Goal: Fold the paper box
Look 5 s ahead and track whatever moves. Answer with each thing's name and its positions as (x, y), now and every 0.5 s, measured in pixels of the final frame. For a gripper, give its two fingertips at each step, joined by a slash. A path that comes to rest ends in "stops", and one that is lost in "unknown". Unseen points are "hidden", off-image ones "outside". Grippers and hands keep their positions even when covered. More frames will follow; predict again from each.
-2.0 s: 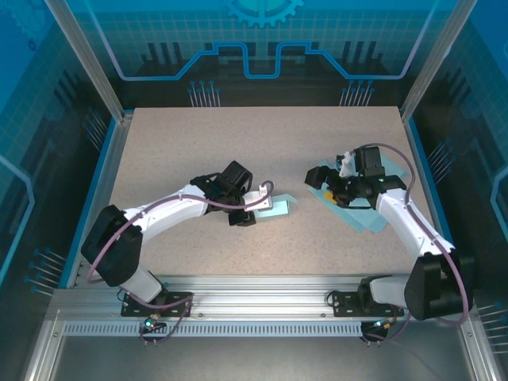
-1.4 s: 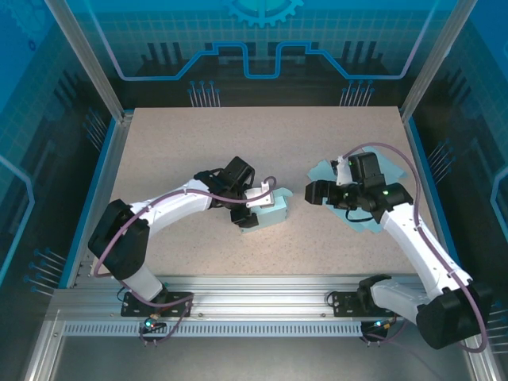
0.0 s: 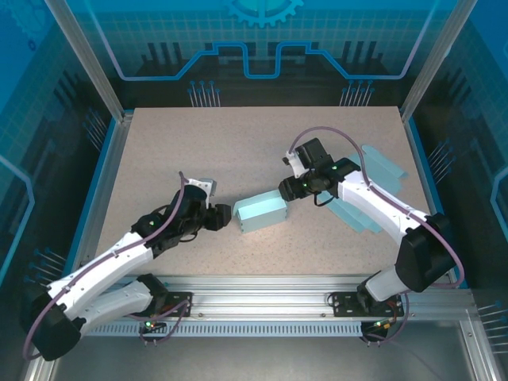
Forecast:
light blue paper box: (260, 211) (260, 211) (260, 210) (260, 210) (259, 208) (257, 204) stops
robot's left gripper: (212, 208)/(228, 210) (223, 209)/(235, 210) (232, 209)/(237, 209) (236, 205)/(241, 206) (230, 208)/(238, 208) (225, 207)/(233, 208) (217, 183)/(230, 188) (227, 182)/(237, 188) (230, 186)/(231, 187) stops
robot's right gripper: (284, 191)/(297, 186) (283, 191)/(296, 186) (283, 190)/(291, 187) (283, 193)/(286, 192) (281, 194)/(284, 194) (281, 195)/(284, 194) (283, 195)/(285, 194) (283, 195)/(285, 194) (282, 195)/(286, 194) (283, 194)/(286, 193) (280, 193)/(282, 193)

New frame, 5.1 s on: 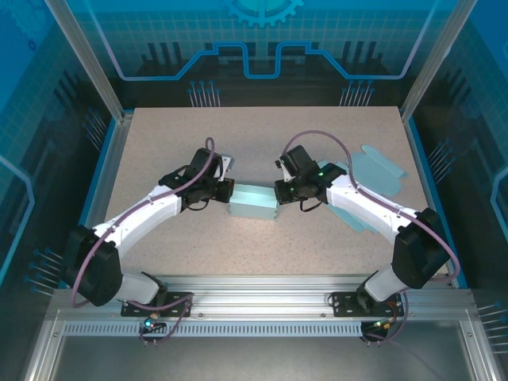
robot's left gripper: (230, 189)/(230, 189) (231, 191)/(232, 191) (230, 191)/(231, 191) (230, 191)/(230, 191) (228, 200)/(229, 200) (232, 193)/(232, 193) (236, 183)/(236, 183) (240, 186)/(240, 186) (241, 194)/(241, 194) (235, 195)/(254, 203) (221, 188)/(246, 189)
robot's right gripper: (279, 194)/(282, 193) (279, 193)/(281, 193) (277, 190)/(279, 189) (276, 188)/(277, 188) (275, 198)/(276, 198) (279, 190)/(279, 190) (281, 182)/(282, 181) (285, 182)/(285, 182) (287, 188)/(287, 188) (283, 192)/(284, 192) (282, 192)/(283, 192)

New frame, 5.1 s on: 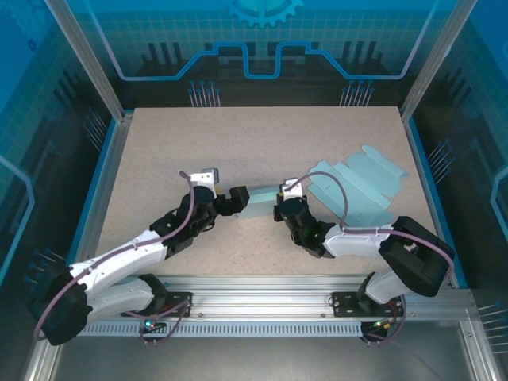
robot's left gripper: (219, 191)/(244, 188) (225, 201)/(243, 196) (231, 203)/(243, 199) (234, 201)/(243, 197) (236, 200)/(244, 196) (236, 200)/(244, 197) (236, 200)/(244, 197) (237, 199)/(242, 197) (237, 199)/(240, 197) (227, 193)/(243, 193) (243, 184)/(256, 204)
robot's right gripper: (282, 193)/(283, 192) (282, 194)/(282, 194) (281, 195)/(283, 194) (276, 202)/(290, 197) (282, 182)/(301, 181) (282, 188)/(298, 191) (282, 191)/(292, 194) (283, 192)/(289, 194) (283, 192)/(290, 194) (282, 190)/(289, 192) (280, 189)/(287, 190)

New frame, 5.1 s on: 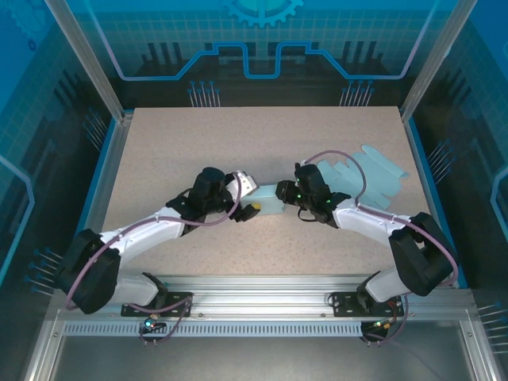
light blue paper box: (260, 201) (260, 203) (261, 196) (252, 174) (241, 156) (232, 151) (228, 151) stops
light blue paper box blank: (356, 188) (356, 188) (356, 188) (356, 188) (356, 188) (356, 188) (356, 188) (356, 188) (355, 188) (336, 184) (311, 192)
robot's left gripper: (246, 183)/(258, 205) (252, 192)/(258, 212) (252, 195)/(255, 206) (239, 168)/(243, 179) (234, 157)/(236, 167) (221, 146)/(227, 167) (217, 140)/(227, 161) (182, 140)/(212, 152) (170, 164)/(201, 163) (190, 167)/(218, 164) (222, 188)/(241, 182)
robot's right gripper: (280, 189)/(287, 191) (281, 193)/(289, 194) (291, 203)/(304, 205) (320, 203)/(350, 208) (336, 208)/(367, 214) (341, 206)/(371, 215) (353, 197)/(379, 212) (381, 192)/(403, 212) (377, 185)/(397, 201) (339, 171)/(360, 178) (317, 191)/(338, 197)

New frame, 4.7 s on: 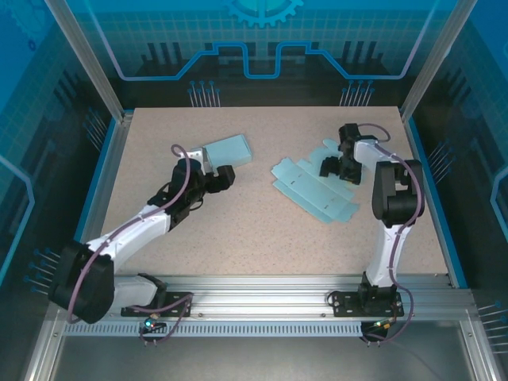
light blue paper box blank: (321, 182) (305, 198) (301, 201) (301, 201) (299, 200) (296, 198) (297, 198) (298, 197) (300, 196) stops
robot's left gripper: (205, 174)/(229, 169) (238, 203)/(255, 196) (249, 209)/(264, 201) (258, 204)/(271, 196) (259, 205)/(271, 197) (246, 210)/(264, 200) (241, 196)/(256, 187) (248, 188)/(262, 179) (250, 186)/(263, 177) (258, 176)/(267, 169) (257, 184)/(267, 177)
robot's right gripper: (325, 177)/(346, 182) (304, 201)/(326, 207) (304, 195)/(327, 203) (308, 218)/(322, 221) (298, 227)/(310, 229) (295, 224)/(307, 226) (298, 214)/(315, 218) (312, 204)/(327, 208) (307, 202)/(319, 204) (307, 200)/(318, 202) (304, 198)/(316, 200)

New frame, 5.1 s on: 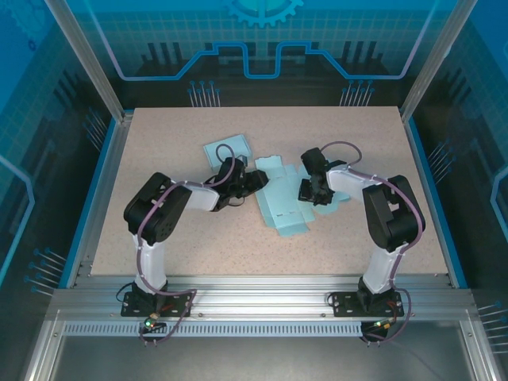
light blue paper box blank: (299, 192) (288, 192) (274, 185) (262, 184) (272, 195) (281, 207) (282, 204) (283, 204) (282, 204) (286, 206) (288, 209)
robot's left gripper: (257, 185)/(266, 180) (256, 182)/(256, 182) (252, 155)/(252, 156) (256, 155)/(256, 156) (282, 177)/(282, 177) (291, 172)/(291, 173) (292, 170)/(293, 171) (294, 170)/(294, 171) (271, 170)/(273, 181) (266, 173)/(267, 176) (268, 178)/(268, 178)
robot's right gripper: (304, 198)/(316, 200) (299, 191)/(319, 194) (306, 167)/(335, 165) (304, 169)/(331, 160) (310, 167)/(332, 168) (310, 179)/(317, 186) (311, 169)/(317, 178) (307, 169)/(309, 174) (309, 175)/(309, 175) (310, 176)/(311, 177) (314, 177)/(318, 183)

